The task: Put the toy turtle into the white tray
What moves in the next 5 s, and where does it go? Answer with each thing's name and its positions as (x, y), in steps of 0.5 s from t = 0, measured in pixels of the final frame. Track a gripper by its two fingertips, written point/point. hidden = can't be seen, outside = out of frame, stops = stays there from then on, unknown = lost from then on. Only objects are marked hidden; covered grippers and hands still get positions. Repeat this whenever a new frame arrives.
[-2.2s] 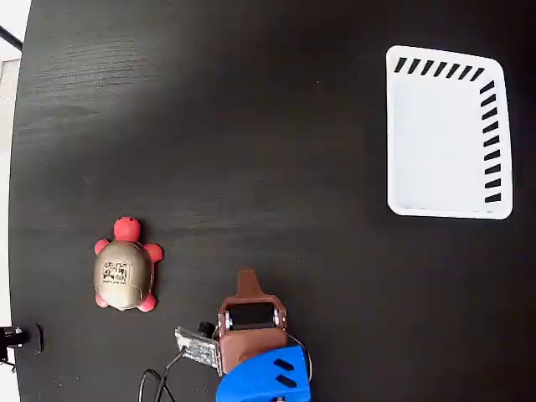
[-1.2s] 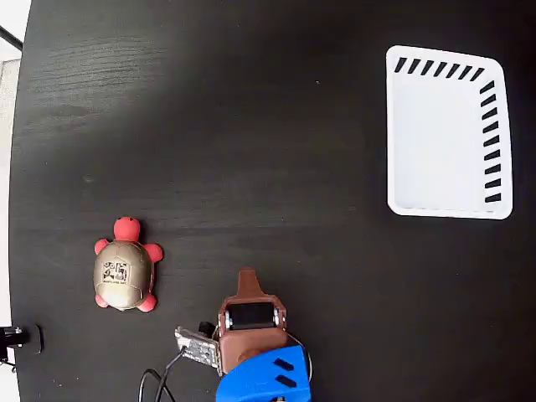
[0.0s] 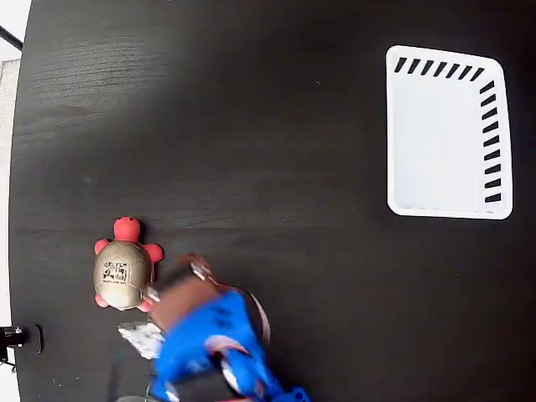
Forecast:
brown gripper on blue arm: (171, 272)/(169, 269) (123, 278)/(150, 294) (81, 281)/(132, 314) (74, 270)/(123, 298) (84, 268)/(139, 295) (85, 273)/(157, 303) (84, 275)/(163, 305) (81, 276)/(164, 304) (76, 276)/(160, 302) (85, 272)/(163, 299) (91, 269)/(160, 294)

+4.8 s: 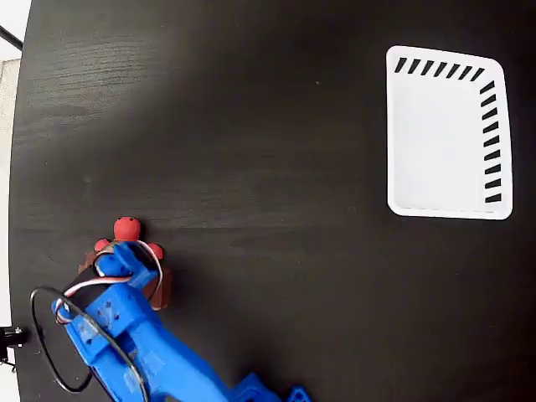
red toy turtle with gold shell: (126, 268) (127, 266) (136, 272) (215, 234) (318, 179) (422, 124) (445, 115) (449, 117) (453, 120) (453, 117) (449, 116)
brown gripper on blue arm: (90, 270)/(163, 296) (91, 268)/(155, 291) (101, 268)/(158, 294) (183, 234)/(236, 247) (290, 189)/(341, 181) (397, 143)/(446, 115) (422, 137)/(470, 102) (427, 140)/(474, 102) (431, 144)/(478, 102) (431, 143)/(481, 93) (427, 141)/(478, 89)

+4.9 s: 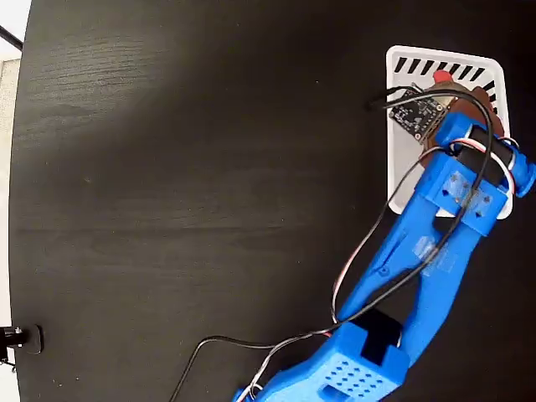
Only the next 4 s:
brown gripper on blue arm: (427, 141)/(478, 89) (427, 141)/(479, 87) (422, 137)/(472, 97) (295, 122)/(311, 85) (266, 183)/(273, 160) (244, 249)/(244, 242) (250, 269)/(250, 266) (250, 273)/(250, 270) (252, 274)/(252, 271)

